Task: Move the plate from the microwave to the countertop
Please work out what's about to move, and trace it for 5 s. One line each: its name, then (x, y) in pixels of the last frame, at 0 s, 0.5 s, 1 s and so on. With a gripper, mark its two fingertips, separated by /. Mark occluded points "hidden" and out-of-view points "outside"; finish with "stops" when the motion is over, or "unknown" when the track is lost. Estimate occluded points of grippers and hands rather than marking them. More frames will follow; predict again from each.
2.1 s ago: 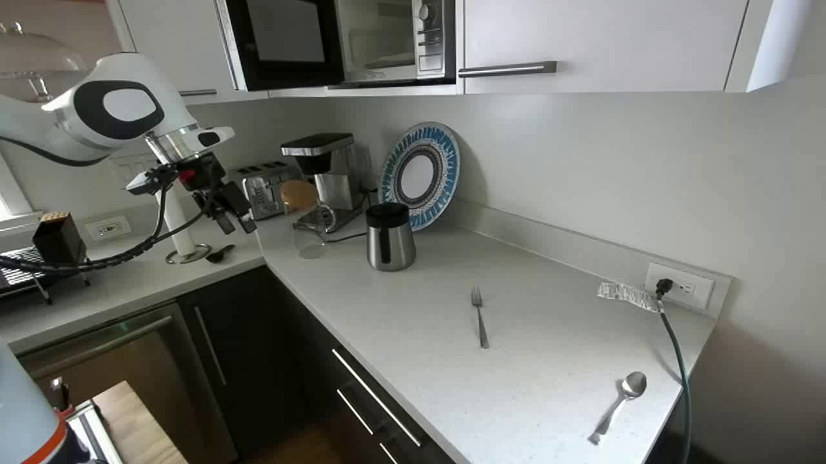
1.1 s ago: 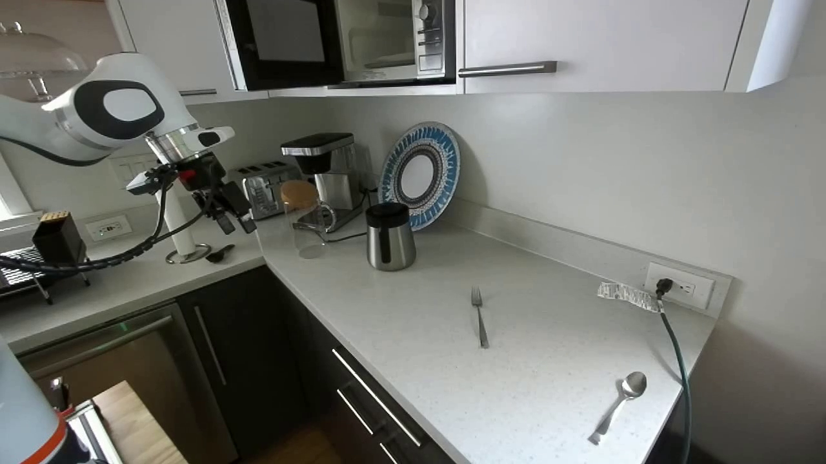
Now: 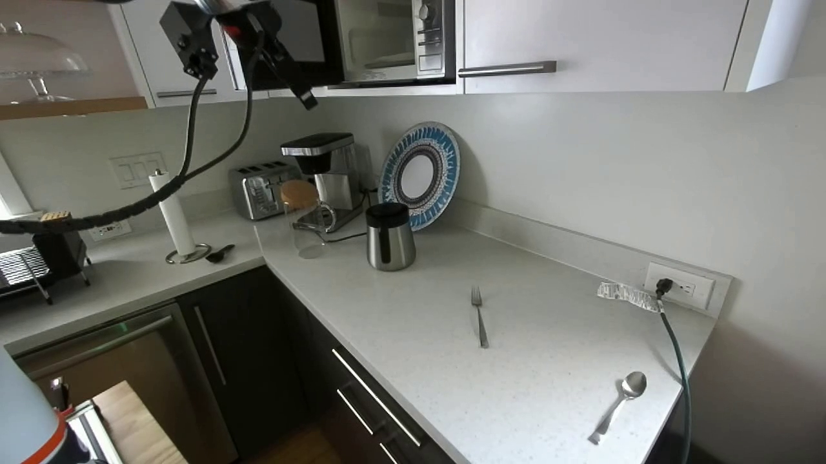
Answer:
gripper: (313, 107)/(293, 84) (313, 89)/(292, 63) (310, 73)/(297, 40) (332, 57)/(330, 18) (358, 59)/(362, 21) (360, 56)/(364, 19) (376, 60)/(379, 25) (385, 51)/(386, 27) (385, 59)/(386, 40) (390, 62)/(391, 43) (395, 59)/(395, 46)

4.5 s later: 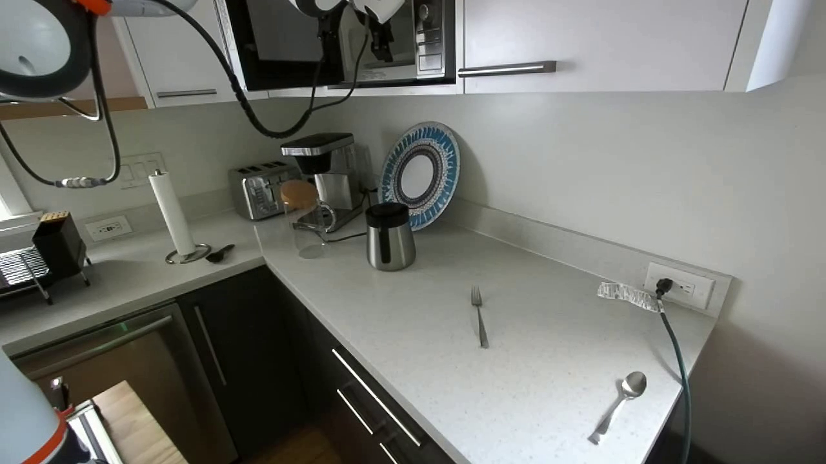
white paper plate: (400, 61) (400, 61) (400, 61) (398, 59) (391, 53) (381, 49) (360, 55) (350, 84) (366, 141) (390, 198) (406, 243)
gripper: (390, 62)/(390, 43) (395, 60)/(395, 45) (397, 60)/(397, 49) (398, 59)/(398, 57) (392, 59)/(392, 59) (372, 38)/(372, 38) (341, 48)/(341, 48) (327, 71)/(327, 70) (330, 127)/(331, 127) (358, 195)/(358, 195) (368, 228)/(368, 227)

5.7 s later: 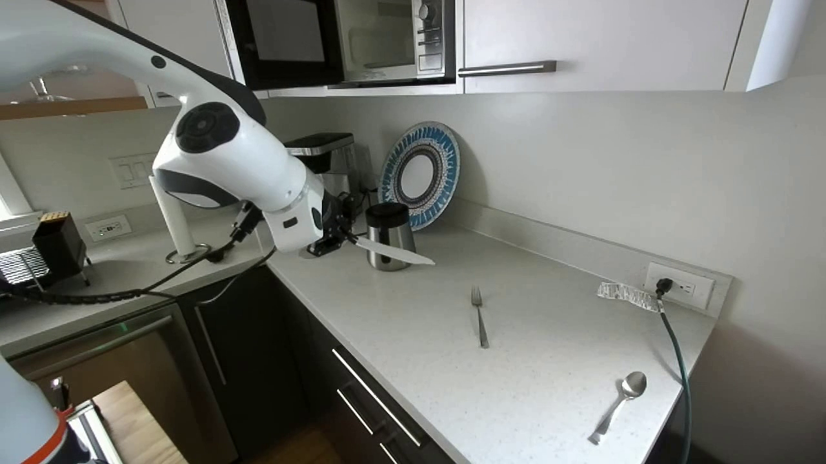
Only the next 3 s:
white paper plate: (392, 251) (391, 272) (399, 287) (415, 292) (419, 293) stops
gripper: (352, 241)/(352, 241) (352, 268)/(352, 268) (362, 289)/(362, 289) (384, 300)/(384, 300) (392, 313)/(397, 297) (393, 317)/(400, 281) (372, 335)/(374, 299)

